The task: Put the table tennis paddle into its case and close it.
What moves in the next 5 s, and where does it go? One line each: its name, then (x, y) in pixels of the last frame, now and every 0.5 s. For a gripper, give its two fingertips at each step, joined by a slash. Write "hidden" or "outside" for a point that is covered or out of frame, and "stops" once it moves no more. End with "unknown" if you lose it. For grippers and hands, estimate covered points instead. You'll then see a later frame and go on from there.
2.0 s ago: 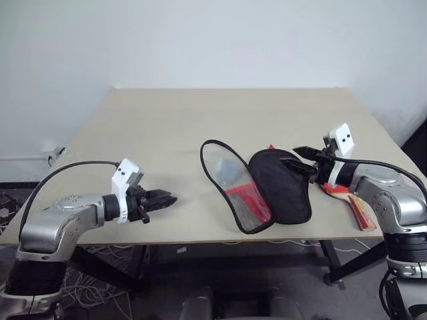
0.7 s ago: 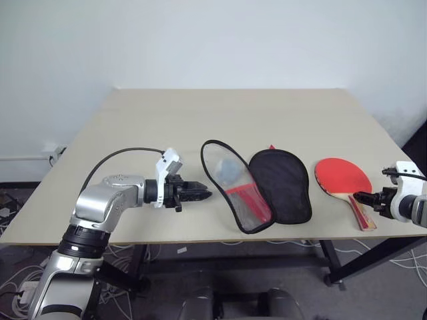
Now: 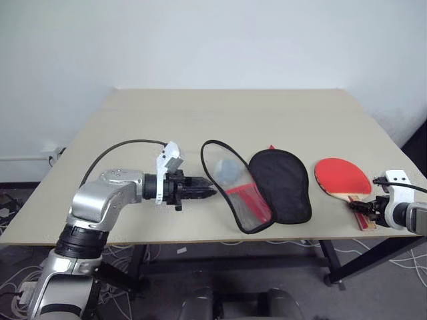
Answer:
red table tennis paddle: (346, 184) (346, 184) (343, 183) (344, 151) (299, 158) (280, 170) (280, 173) (277, 174) stops
left gripper: (213, 183)/(218, 192) (219, 183)/(222, 194) (220, 186)/(223, 197) (220, 184)/(222, 195) (220, 181)/(223, 191) (220, 181)/(223, 191) (221, 181)/(223, 191) (221, 182)/(224, 192) (220, 182)/(222, 191) (209, 181)/(211, 189) (200, 186)/(203, 190)
right gripper: (348, 205)/(352, 202) (345, 204)/(350, 201) (345, 205)/(351, 201) (345, 172)/(351, 169) (298, 177)/(304, 173) (282, 185)/(288, 181) (282, 188)/(289, 184) (277, 189)/(285, 185) (268, 179)/(289, 172) (274, 157)/(298, 152) (291, 142)/(317, 139)

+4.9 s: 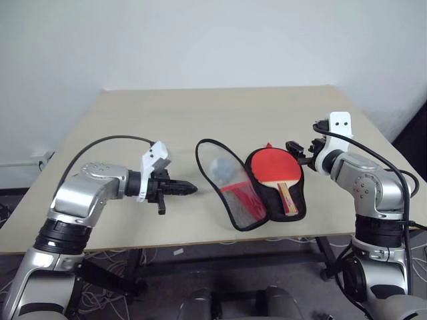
red and black paddle case: (253, 185) (263, 184) (272, 183) (279, 182) stops
left gripper: (195, 187)/(197, 190) (220, 185)/(223, 189) (246, 183)/(249, 187) (261, 188)/(264, 192) (267, 191)/(270, 195) (278, 184)/(281, 188) (277, 185)/(280, 188) (272, 188)/(274, 191) (276, 184)/(272, 191) (280, 181)/(270, 191) (281, 181)/(268, 192)
right gripper: (287, 144)/(314, 141) (305, 132)/(333, 133) (324, 119)/(352, 125) (333, 113)/(362, 120) (331, 114)/(360, 122) (332, 116)/(361, 123) (332, 116)/(361, 123) (331, 116)/(360, 123) (331, 119)/(359, 125) (330, 121)/(358, 127) (329, 123)/(356, 129)

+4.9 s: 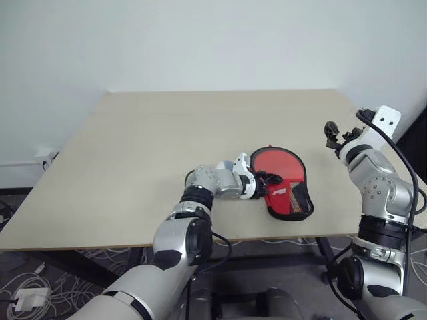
red table tennis paddle: (280, 175) (279, 177) (280, 177) (285, 178) (287, 178) (288, 178) (281, 182) (275, 185) (276, 185) (276, 186) (280, 186)
red and black paddle case: (282, 183) (280, 184) (281, 184) (286, 185) (289, 185) (291, 185) (282, 189) (274, 193) (277, 193) (277, 193) (280, 194)
left gripper: (282, 179)/(270, 191) (274, 190)/(263, 197) (272, 186)/(261, 194) (275, 183)/(264, 192) (286, 190)/(274, 197) (281, 189)/(277, 198) (266, 193)/(266, 203) (252, 198)/(255, 209) (257, 194)/(258, 205) (262, 198)/(256, 208) (268, 198)/(259, 207)

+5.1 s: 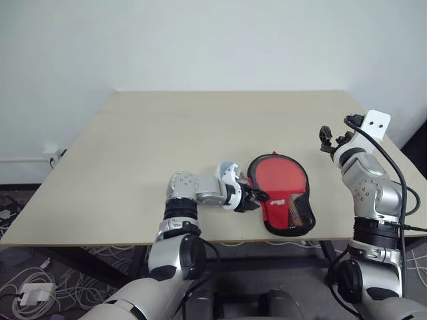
red table tennis paddle: (281, 187) (283, 187) (284, 187) (286, 187) (285, 187) (278, 187) (258, 203) (259, 204) (258, 205) (254, 205) (254, 204)
red and black paddle case: (282, 194) (284, 194) (287, 195) (290, 195) (287, 195) (278, 195) (257, 209) (259, 212) (257, 213) (253, 212) (253, 211)
light blue pom-pom zipper pull: (228, 173) (231, 173) (233, 173) (235, 174) (233, 173) (228, 171) (216, 173) (216, 173) (215, 173) (211, 173) (211, 172)
left gripper: (270, 197)/(260, 206) (276, 198)/(266, 205) (273, 197)/(272, 204) (274, 197)/(275, 204) (269, 196)/(270, 203) (256, 194)/(259, 200) (233, 215)/(235, 219) (237, 215)/(239, 220) (219, 200)/(223, 205) (206, 155)/(209, 159) (213, 144)/(216, 147)
right gripper: (324, 128)/(350, 133) (325, 129)/(350, 134) (326, 129)/(351, 134) (327, 129)/(351, 135) (326, 131)/(350, 137) (324, 133)/(348, 139) (320, 132)/(344, 137) (319, 131)/(343, 137) (309, 134)/(334, 138) (267, 159)/(285, 154) (249, 179)/(263, 167)

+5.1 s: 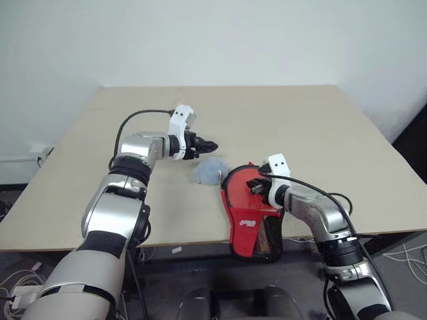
light blue pom-pom zipper pull: (211, 171) (211, 172) (213, 173) (215, 169) (217, 164) (220, 159) (225, 155) (230, 151) (240, 151) (252, 155) (263, 159)
left gripper: (215, 143)/(218, 147) (220, 158)/(223, 162) (222, 175)/(224, 180) (223, 171)/(224, 175) (224, 166)/(224, 170) (227, 161)/(225, 165) (232, 157)/(230, 162) (237, 153)/(235, 159) (247, 155)/(245, 160) (257, 158)/(254, 163) (267, 161)/(264, 167)
right gripper: (247, 183)/(261, 169) (238, 185)/(252, 170) (240, 184)/(252, 169) (240, 185)/(252, 169) (240, 186)/(251, 170) (241, 187)/(251, 171) (241, 189)/(251, 172) stops

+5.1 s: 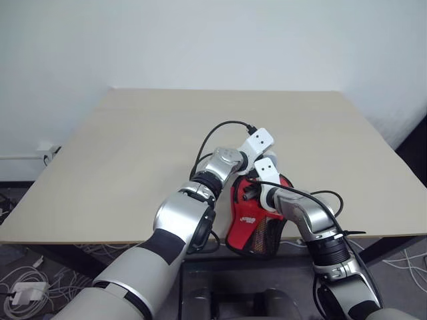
light blue pom-pom zipper pull: (266, 159) (262, 161) (255, 164) (264, 171) (264, 173) (263, 174) (264, 175) (264, 175) (274, 172) (284, 169) (298, 167)
left gripper: (269, 162)/(266, 167) (269, 160)/(262, 166) (252, 140)/(262, 154) (246, 154)/(252, 169) (244, 185)/(246, 205) (255, 193)/(259, 212) (258, 191)/(264, 210) (260, 189)/(267, 208) (262, 188)/(270, 206) (263, 187)/(273, 204) (264, 186)/(274, 203)
right gripper: (243, 190)/(252, 174) (237, 199)/(252, 184) (246, 184)/(262, 172) (248, 171)/(257, 166) (263, 160)/(273, 156) (257, 165)/(270, 159) (255, 172)/(273, 165) (260, 173)/(274, 168) (271, 172)/(281, 166) (283, 170)/(289, 163) (296, 168)/(301, 162)

